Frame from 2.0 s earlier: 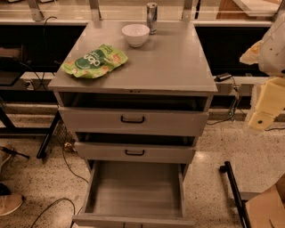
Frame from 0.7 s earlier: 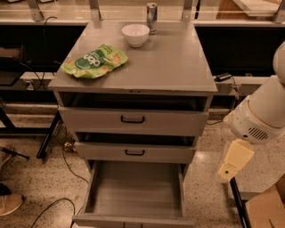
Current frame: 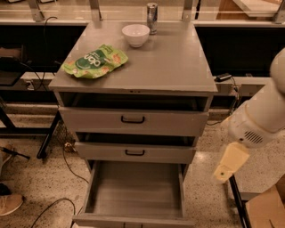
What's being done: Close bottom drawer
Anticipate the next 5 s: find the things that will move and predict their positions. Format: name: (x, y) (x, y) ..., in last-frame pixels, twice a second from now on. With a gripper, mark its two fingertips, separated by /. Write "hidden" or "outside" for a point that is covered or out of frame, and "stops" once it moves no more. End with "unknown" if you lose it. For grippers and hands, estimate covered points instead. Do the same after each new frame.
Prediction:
robot gripper with yellow fingers: (218, 181)/(214, 176) (195, 193)/(192, 188) (180, 204)/(178, 199) (173, 211)/(171, 207) (172, 219)/(170, 215) outside outside outside outside outside outside

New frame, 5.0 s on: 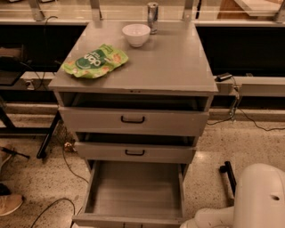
grey drawer with black handle: (135, 192) (135, 190) (135, 188) (136, 185) (136, 180) (136, 176) (137, 171) (137, 165) (137, 165) (137, 162) (137, 159)
robot gripper with yellow fingers: outside outside outside (168, 226)/(165, 223) (167, 225)/(164, 220) (165, 221)/(162, 215) (161, 214)/(158, 208) (157, 203)/(155, 197) (158, 202)/(155, 196) (159, 198)/(156, 192) (159, 193)/(157, 188)

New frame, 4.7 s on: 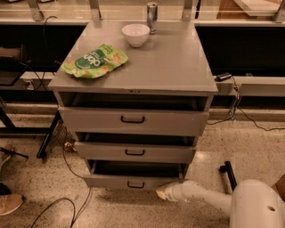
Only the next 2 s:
grey drawer with black handle: (137, 161) (137, 158) (137, 156) stops
robot gripper with yellow fingers: (159, 196)/(156, 191) (159, 191)/(157, 186) (160, 186)/(157, 181) (162, 184)/(159, 179) (166, 187)/(163, 181)

